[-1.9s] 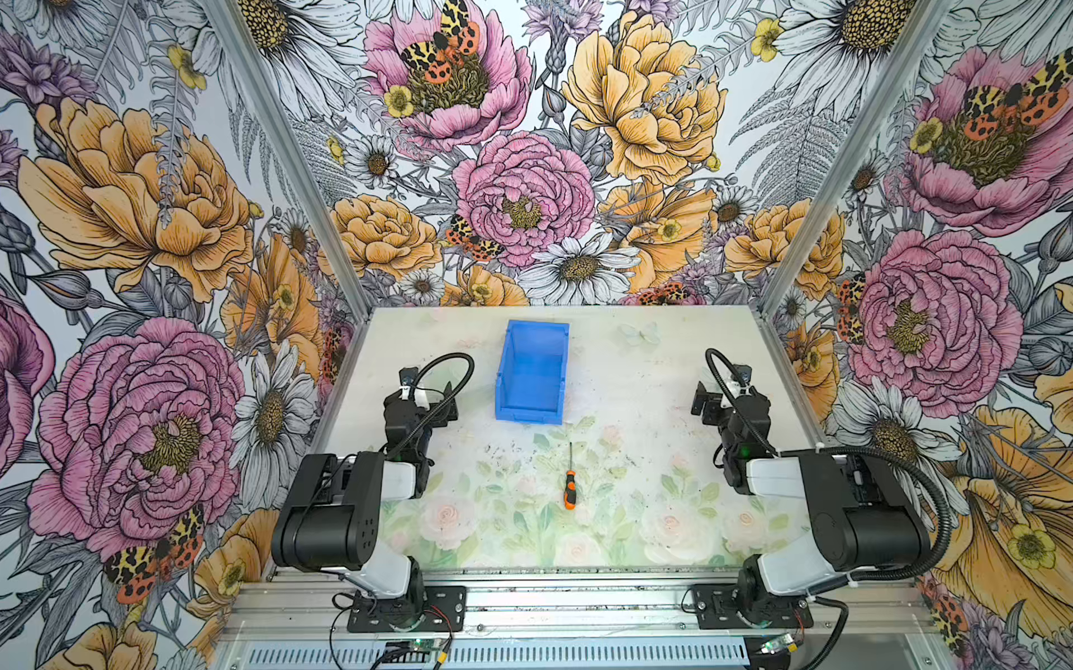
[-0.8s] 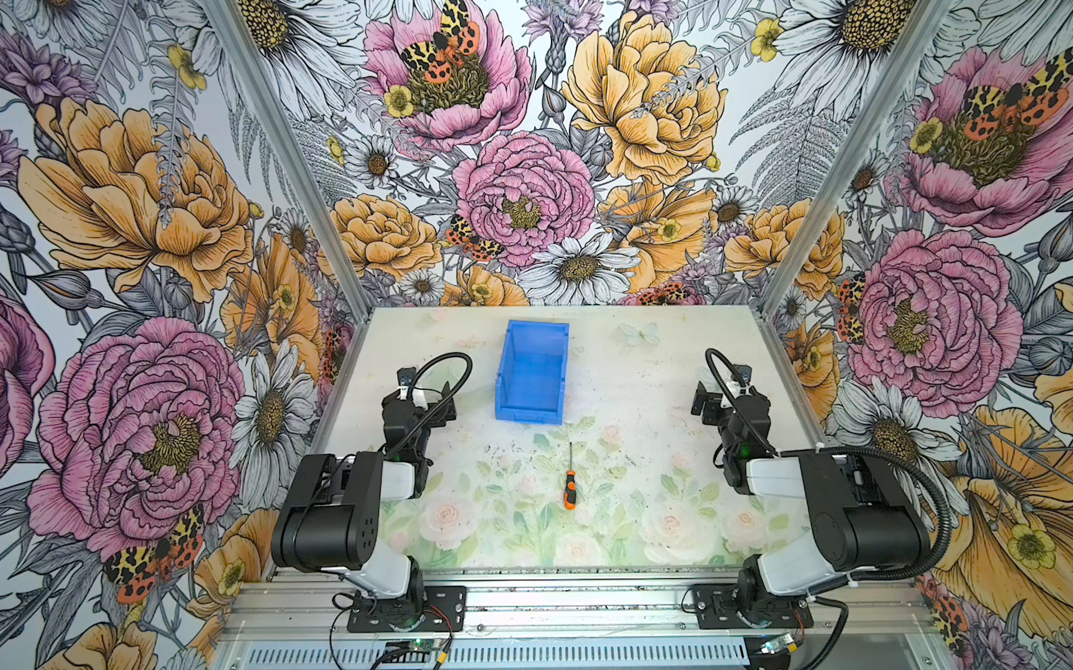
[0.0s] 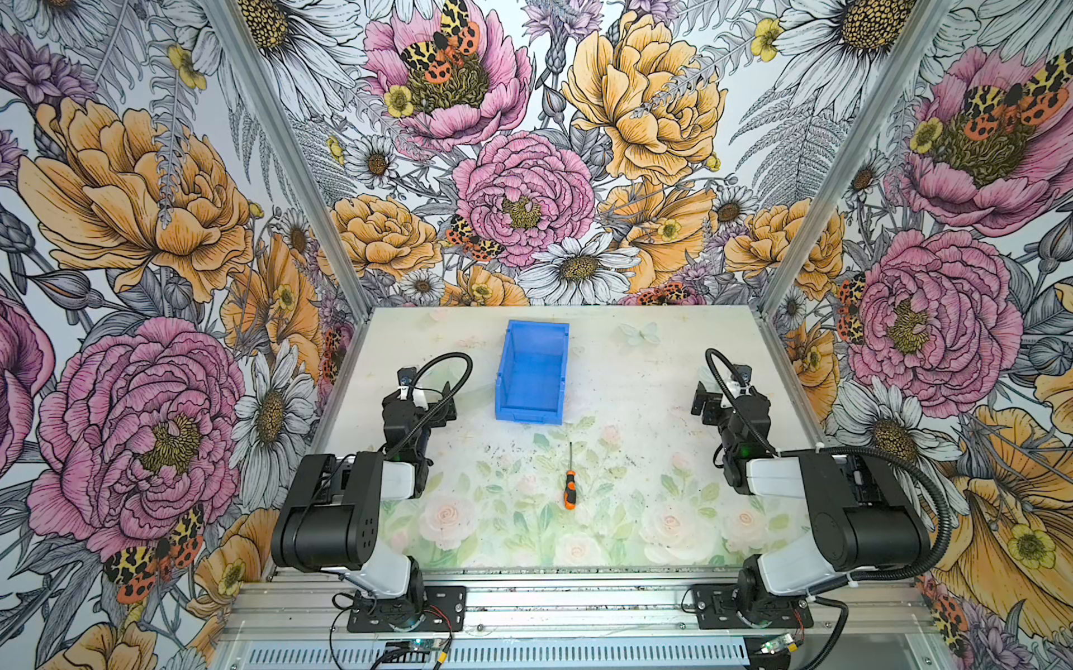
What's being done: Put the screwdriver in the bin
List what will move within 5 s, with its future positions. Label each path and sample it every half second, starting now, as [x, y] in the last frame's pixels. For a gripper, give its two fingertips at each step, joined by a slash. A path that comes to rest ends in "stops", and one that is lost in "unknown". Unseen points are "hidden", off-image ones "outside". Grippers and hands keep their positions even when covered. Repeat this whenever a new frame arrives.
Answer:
orange and black screwdriver: [570, 481] [570, 481] [570, 481] [570, 481] [570, 481] [570, 481] [570, 481] [570, 481] [571, 481] [572, 475] [571, 456]
left gripper: [421, 392]/[448, 389] [416, 382]/[443, 379] [427, 380]/[451, 381] [451, 388]/[470, 394] [498, 416]/[513, 427] [535, 442]/[548, 453] [559, 466]/[577, 475] [561, 478]/[582, 484] [564, 485]/[582, 488] [567, 480]/[579, 482] [564, 461]/[577, 462]
right gripper: [697, 387]/[723, 390] [708, 380]/[731, 384] [701, 411]/[720, 405] [687, 438]/[700, 424] [658, 455]/[668, 440] [648, 463]/[657, 451] stops

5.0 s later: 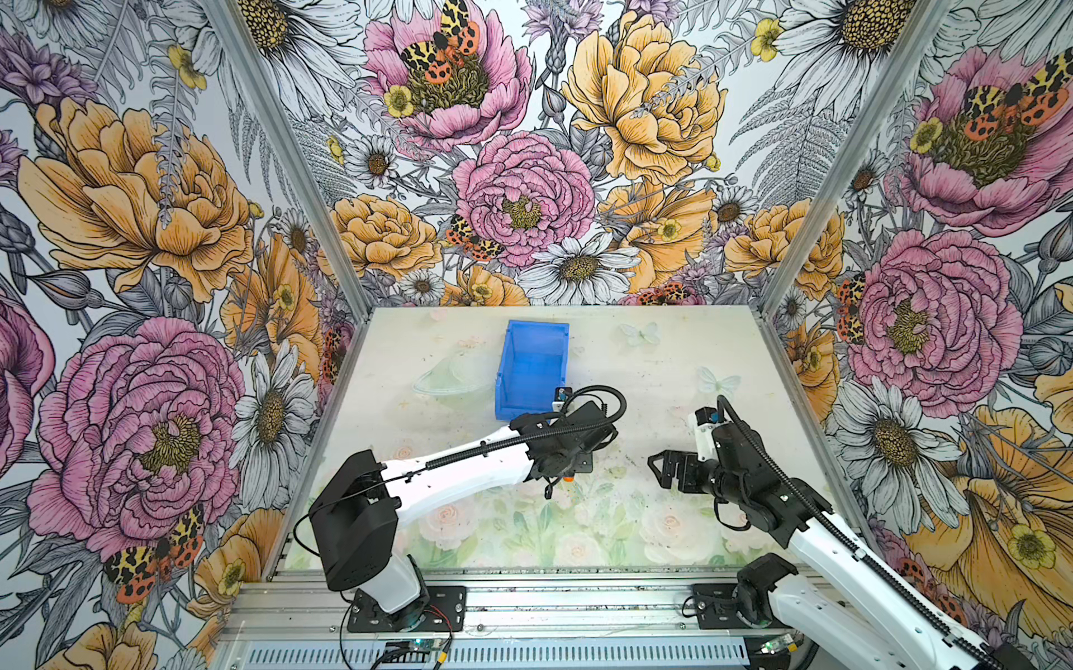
orange and black screwdriver: [570, 454] [531, 389] [531, 370] [537, 374] [539, 379] [542, 384] [549, 389] stops
left gripper: [563, 459]/[577, 461] [525, 394]/[538, 395] [525, 374]/[538, 375] [530, 379]/[542, 381] [531, 383]/[545, 385] [530, 382]/[547, 385] [526, 375]/[548, 380] [523, 380]/[546, 388] [490, 389]/[509, 398] [456, 398]/[477, 404] [433, 410]/[456, 412]
right gripper: [647, 464]/[655, 456] [649, 464]/[655, 456] [644, 454]/[650, 446] [637, 448]/[645, 444] [620, 446]/[642, 427] [611, 444]/[643, 412] [617, 440]/[651, 408] [629, 438]/[667, 411] [647, 429]/[680, 427] [675, 426]/[701, 433] [698, 427]/[722, 433]

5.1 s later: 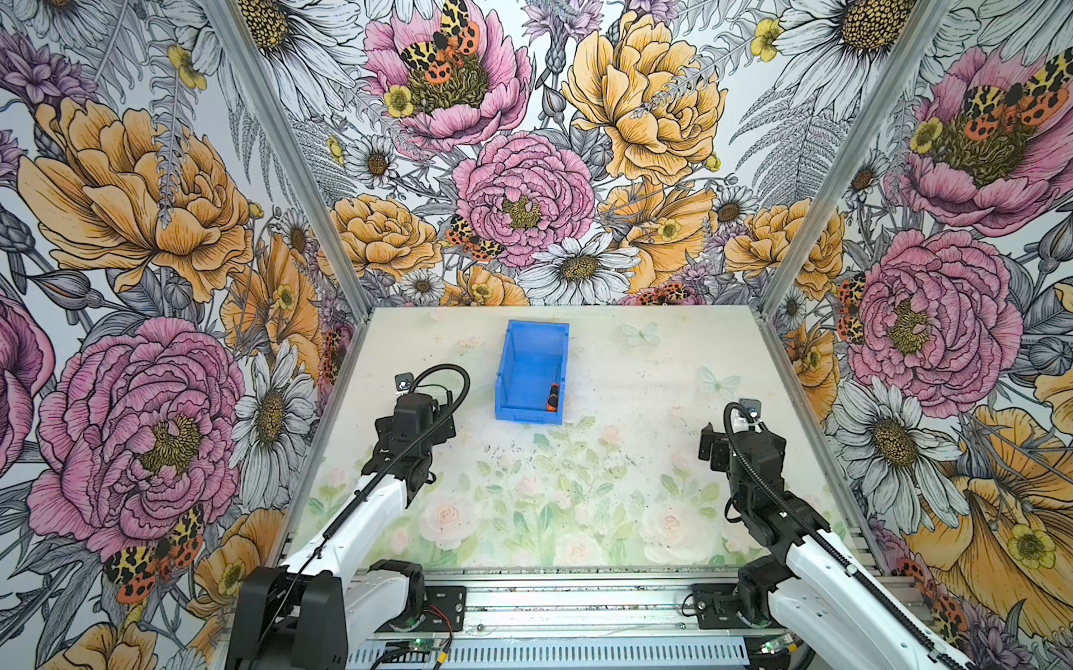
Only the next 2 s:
left gripper: [427, 414]/[451, 414] [427, 409]/[453, 407] [423, 395]/[450, 392] stops
right gripper: [704, 427]/[728, 432] [702, 429]/[726, 432] [694, 398]/[719, 401] [699, 388]/[724, 391] [694, 387]/[719, 390]

